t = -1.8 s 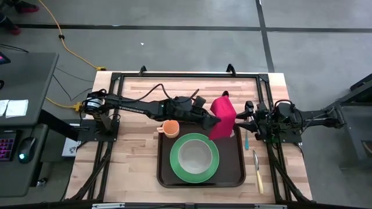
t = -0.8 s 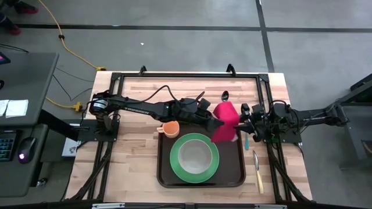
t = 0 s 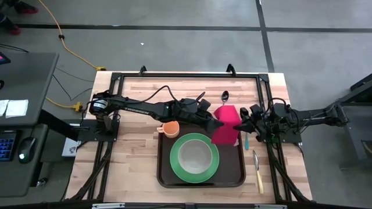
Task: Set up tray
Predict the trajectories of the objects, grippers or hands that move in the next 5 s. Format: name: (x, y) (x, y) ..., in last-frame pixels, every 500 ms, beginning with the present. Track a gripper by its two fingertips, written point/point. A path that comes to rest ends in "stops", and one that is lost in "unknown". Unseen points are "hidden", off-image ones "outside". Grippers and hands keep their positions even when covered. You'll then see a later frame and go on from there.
pink cloth napkin: (226, 125) (227, 129) (229, 137) (231, 141) (233, 143) (233, 143) (231, 141) (230, 139) (229, 138) (228, 136) (228, 134)
robot's left gripper: (223, 123)/(224, 124) (219, 118)/(220, 120) (214, 115)/(215, 117) (203, 111)/(204, 113) (191, 102)/(193, 104) (180, 95)/(182, 98) (176, 90)/(177, 93) (171, 85)/(172, 88) (164, 88)/(165, 91) (163, 94)/(165, 98) (158, 96)/(159, 99)
robot's right gripper: (233, 128)/(233, 128) (233, 129)/(233, 129) (233, 132)/(233, 132) (234, 136)/(234, 136) (234, 138)/(234, 138) (233, 139)/(233, 139) (231, 139)/(231, 139) (230, 137)/(230, 137) (230, 136)/(230, 136) (229, 131)/(229, 131) (228, 125)/(228, 125)

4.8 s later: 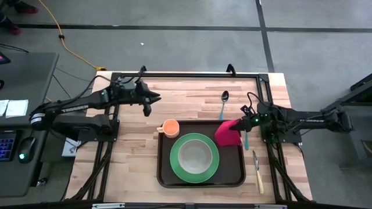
pink cloth napkin: (228, 134) (228, 134) (230, 141) (229, 136) (228, 138) (230, 143) (230, 144) stops
robot's right gripper: (228, 128)/(228, 128) (228, 128)/(228, 128) (229, 136)/(229, 136) (229, 136)/(229, 136) (228, 133)/(228, 133) (229, 140)/(229, 140) (231, 141)/(231, 141) (232, 144)/(232, 144) stops

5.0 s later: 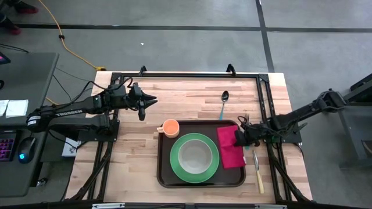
robot's right gripper: (233, 146)/(233, 146) (231, 149)/(231, 149) (231, 150)/(231, 150) (230, 150)/(231, 150) (229, 151)/(231, 152) (231, 153)/(232, 154) (234, 152)/(235, 152) (236, 148)/(237, 149) (233, 141)/(234, 142) (231, 130)/(231, 130) (232, 125)/(232, 125)

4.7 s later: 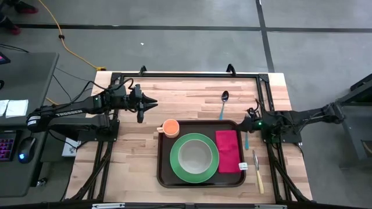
robot's left gripper: (157, 101)/(158, 105) (158, 105)/(158, 108) (157, 107)/(157, 110) stops
robot's right gripper: (231, 128)/(231, 128) (233, 123)/(233, 123) (236, 118)/(236, 118) (241, 111)/(241, 111) (245, 109)/(245, 109) (245, 109)/(245, 109) (242, 113)/(242, 113) (246, 126)/(247, 125) (244, 132)/(247, 130) (244, 130)/(248, 129) (244, 128)/(248, 128)

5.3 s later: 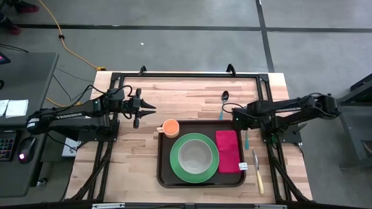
fork with teal handle: (246, 132) (246, 132) (246, 132) (246, 132) (247, 131) (247, 130) (246, 129) (246, 127) (244, 126) (240, 131) (233, 138)
robot's right gripper: (245, 128)/(249, 128) (246, 127)/(250, 127) (244, 129)/(249, 129) (244, 128)/(248, 128) (245, 127)/(247, 127) (246, 127)/(247, 127) (243, 123)/(243, 123) (243, 123)/(243, 123) (241, 120)/(241, 120) (237, 123)/(237, 123) (230, 130)/(230, 130)

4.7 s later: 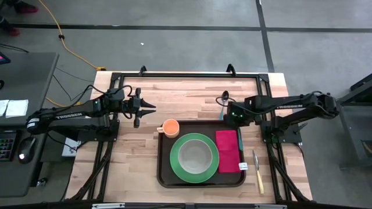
fork with teal handle: (239, 132) (230, 141) (228, 150) stops
robot's right gripper: (235, 126)/(235, 126) (226, 135)/(226, 135) (224, 144)/(224, 144) (226, 145)/(227, 145) (226, 146)/(227, 146) (226, 146)/(226, 146) (226, 146)/(226, 146) (226, 146)/(227, 146) (225, 147)/(228, 146) (224, 146)/(227, 146) (221, 133)/(224, 133)

